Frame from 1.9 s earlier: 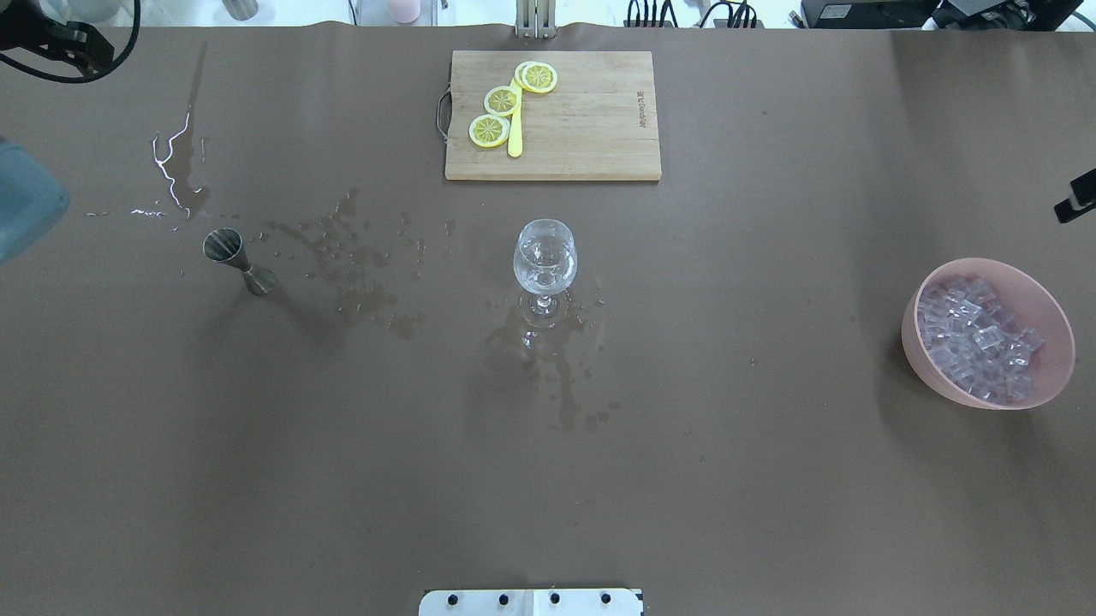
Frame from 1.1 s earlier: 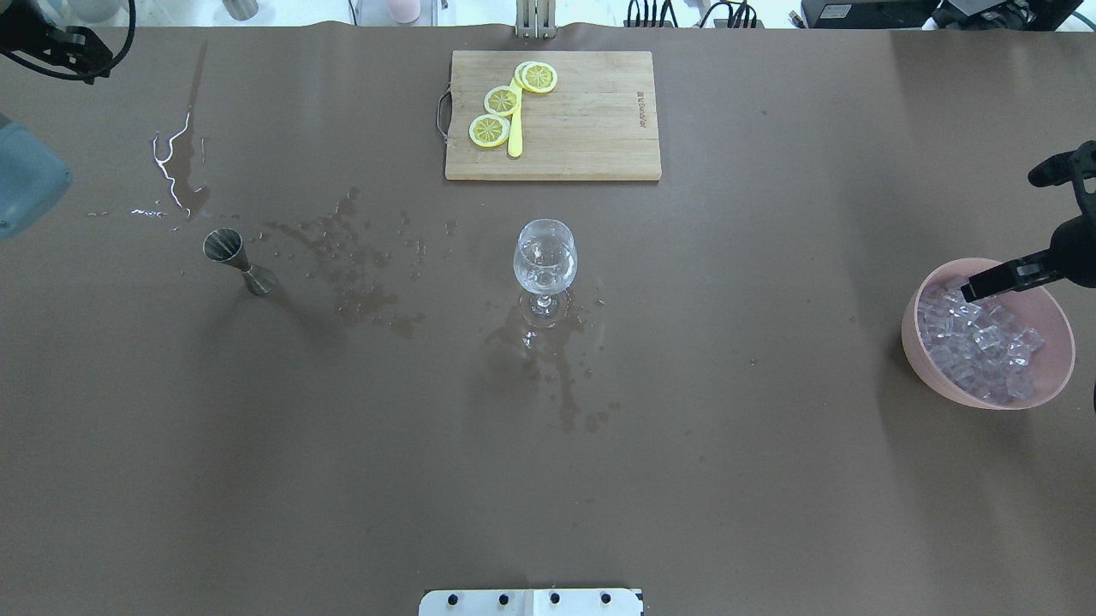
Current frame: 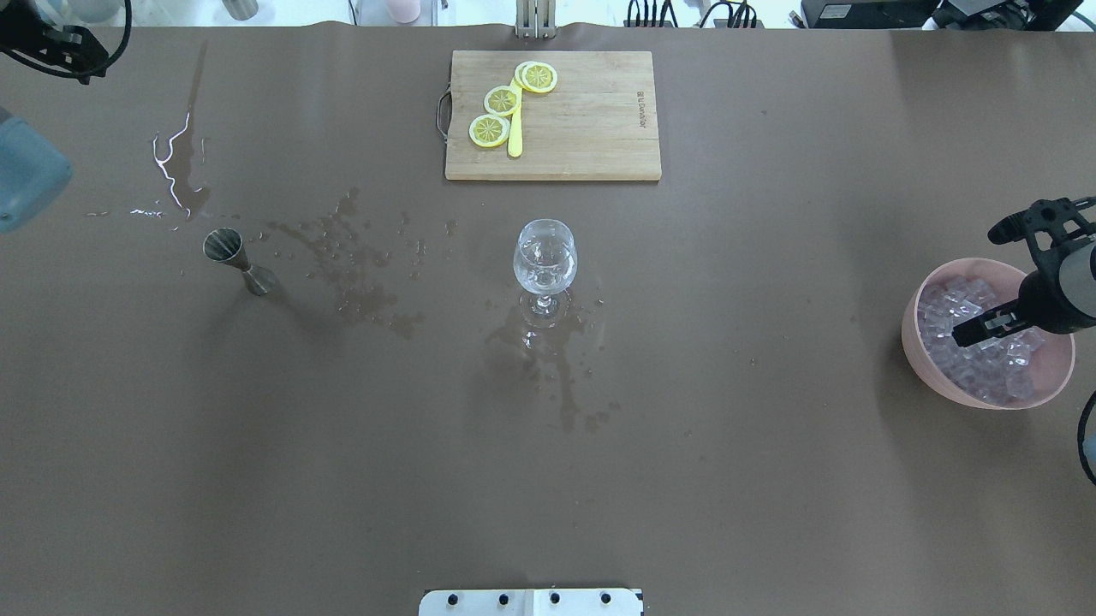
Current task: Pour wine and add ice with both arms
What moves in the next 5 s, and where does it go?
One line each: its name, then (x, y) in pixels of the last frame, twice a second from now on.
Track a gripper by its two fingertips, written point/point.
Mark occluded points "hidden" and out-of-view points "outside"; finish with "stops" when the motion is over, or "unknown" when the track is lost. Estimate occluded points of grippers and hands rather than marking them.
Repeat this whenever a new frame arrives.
clear ice cube: (968, 339) (970, 339) (957, 302) (936, 244) (851, 220) (745, 210) (648, 207) (574, 220) (549, 242) (546, 259) (545, 265)
robot's left gripper: outside/(84, 76) outside/(81, 76) outside/(80, 77) outside/(50, 64) outside outside outside stops
robot's right gripper: (955, 339)/(1005, 321) (968, 336)/(987, 329) (965, 312)/(983, 306) (933, 245)/(951, 241) (836, 199)/(856, 197) (719, 209)/(741, 209) (634, 196)/(656, 198) (548, 216)/(569, 220) (538, 227)/(559, 231) (528, 220)/(571, 228) (535, 201)/(609, 216)

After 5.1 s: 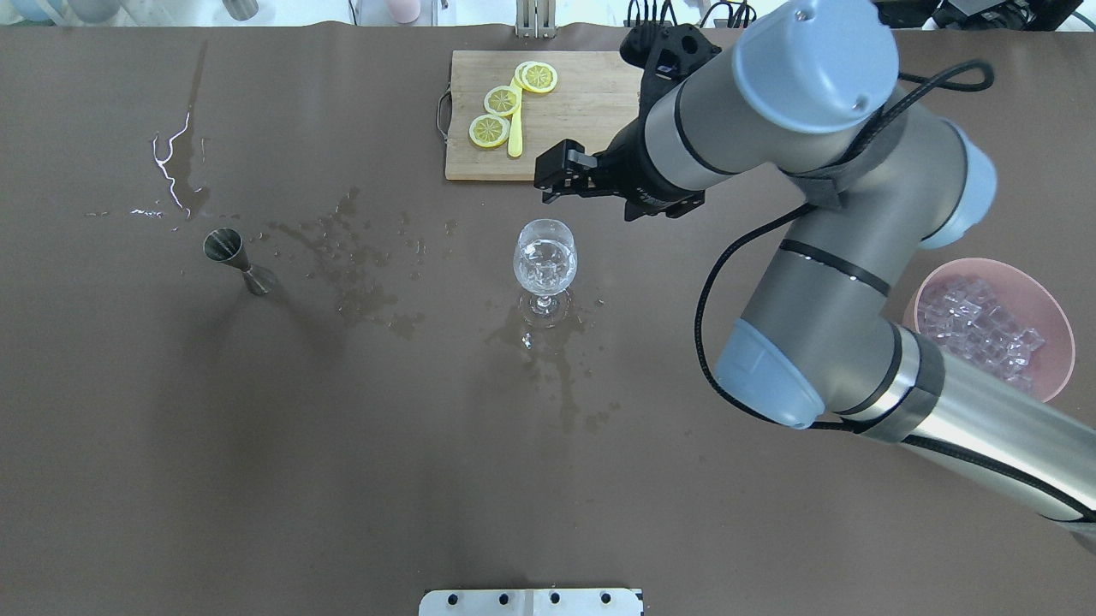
robot's right gripper: (547, 197)/(622, 212) (688, 172)/(766, 187) (890, 190)/(967, 184) (1045, 215)/outside outside outside outside outside outside stops

